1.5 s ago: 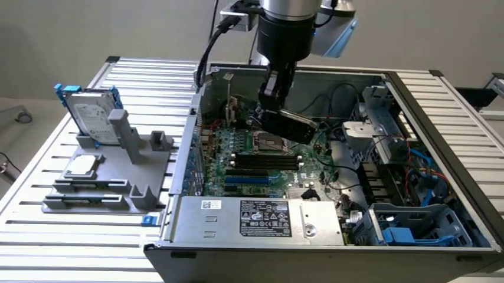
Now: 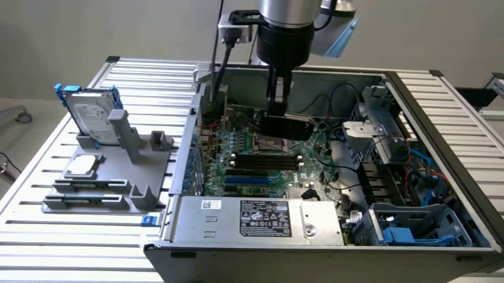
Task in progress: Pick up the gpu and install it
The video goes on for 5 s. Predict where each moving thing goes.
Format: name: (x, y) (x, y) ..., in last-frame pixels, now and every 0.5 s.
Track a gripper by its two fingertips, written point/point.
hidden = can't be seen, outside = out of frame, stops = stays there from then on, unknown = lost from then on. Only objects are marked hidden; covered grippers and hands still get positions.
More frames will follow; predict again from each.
graphics card: (271, 123) (270, 125) (268, 128) (265, 132) (261, 136) (258, 139) (256, 142) (255, 145) (254, 147) (254, 150) (254, 152)
gripper: (273, 116)/(272, 122) (272, 119)/(272, 125) (271, 123)/(271, 130) (268, 127)/(268, 134) (264, 130)/(265, 137) (261, 133)/(261, 140) (259, 137)/(260, 143) (259, 140)/(259, 147) (258, 141)/(259, 148) (257, 143)/(258, 150) (257, 145)/(257, 152)

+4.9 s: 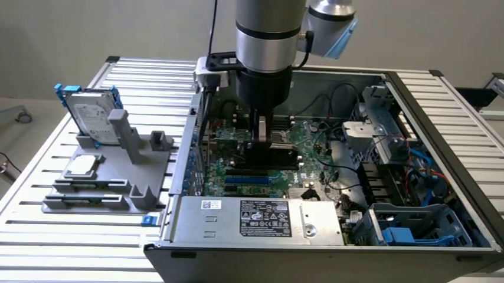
graphics card: (254, 152) (253, 152) (253, 155) (252, 158) (251, 160) (250, 162) (248, 164) stops
gripper: (257, 145)/(257, 152) (257, 146)/(257, 153) (256, 149)/(257, 156) (255, 152)/(255, 159) (254, 154)/(255, 161) (254, 155)/(254, 162) (252, 158)/(252, 165) stops

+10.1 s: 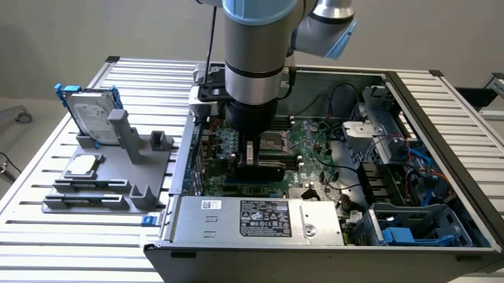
gripper: (246, 164)/(247, 171) (246, 163)/(247, 172) (246, 160)/(247, 173) (246, 156)/(246, 169) (245, 152)/(246, 165) (245, 154)/(245, 160) stops

